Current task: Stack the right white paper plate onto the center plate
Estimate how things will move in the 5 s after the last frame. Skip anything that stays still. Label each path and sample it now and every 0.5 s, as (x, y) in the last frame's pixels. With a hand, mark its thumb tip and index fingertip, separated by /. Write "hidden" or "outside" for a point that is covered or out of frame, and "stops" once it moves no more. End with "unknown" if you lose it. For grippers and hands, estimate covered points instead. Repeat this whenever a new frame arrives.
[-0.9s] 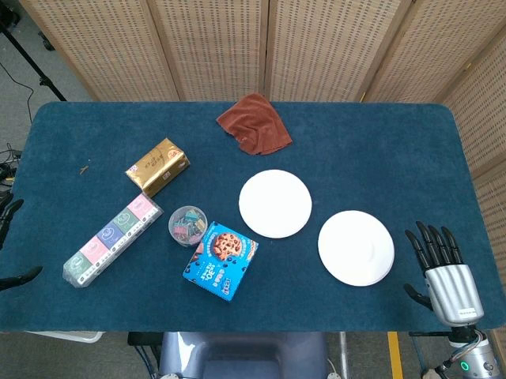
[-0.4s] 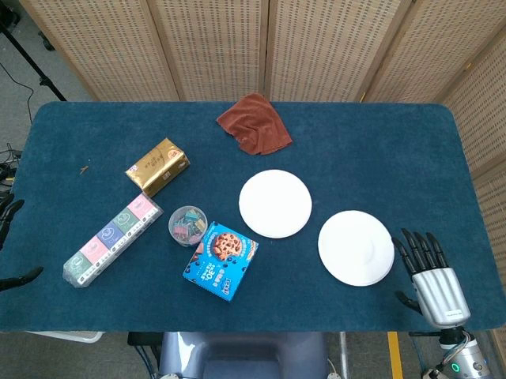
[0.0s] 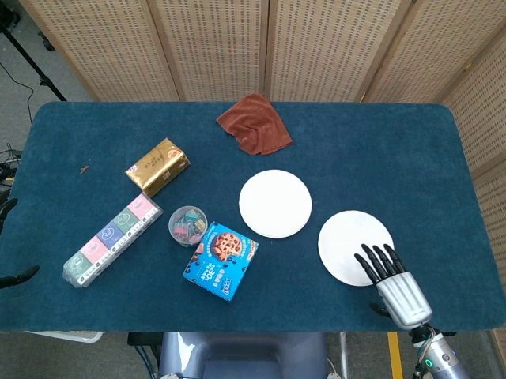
white paper plate: (356, 248) (356, 248) (356, 247) (355, 241) (356, 241) (356, 238) (356, 233) (348, 220) (314, 209) (288, 202) (289, 199)
right robot hand: (371, 304)/(355, 254) (358, 287)/(338, 249) (353, 281)/(339, 244) (354, 274)/(343, 248) (357, 271)/(350, 255) (358, 268)/(357, 262) (358, 265)/(358, 261) (352, 255)/(351, 251) (319, 237)/(315, 232) (291, 223)/(286, 219) (290, 219)/(284, 214)

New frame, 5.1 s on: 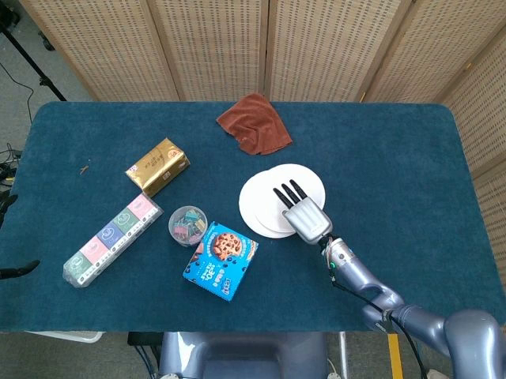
white paper plate: (289, 198) (297, 203) (300, 203) (300, 203) (300, 203) (300, 203) (300, 203) (293, 203) (282, 204) (275, 203) (274, 204)
left robot hand: (40, 261)/(17, 195) (40, 261)/(17, 196) (41, 263)/(21, 196) (40, 263)/(19, 197) (40, 264)/(20, 198) (47, 266)/(29, 201) stops
right robot hand: (289, 218)/(284, 213) (297, 223)/(291, 218) (299, 226)/(281, 196) (303, 228)/(287, 198) (322, 229)/(306, 198) (335, 227)/(324, 188) (326, 216)/(322, 186) (312, 217)/(308, 188) (301, 218)/(297, 189) (295, 222)/(291, 189) (294, 235)/(290, 190)

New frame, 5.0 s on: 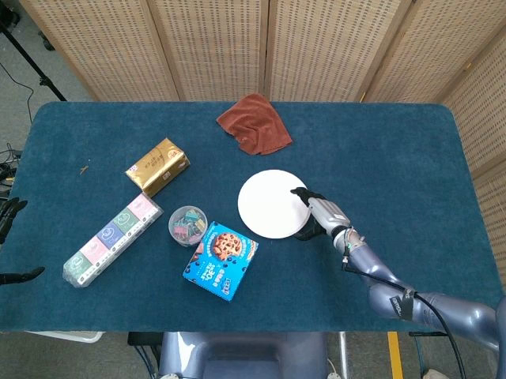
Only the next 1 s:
left robot hand: (44, 268)/(27, 201) (43, 268)/(26, 202) (43, 278)/(28, 214)
right robot hand: (294, 235)/(290, 190) (302, 233)/(299, 183) (377, 230)/(379, 171)

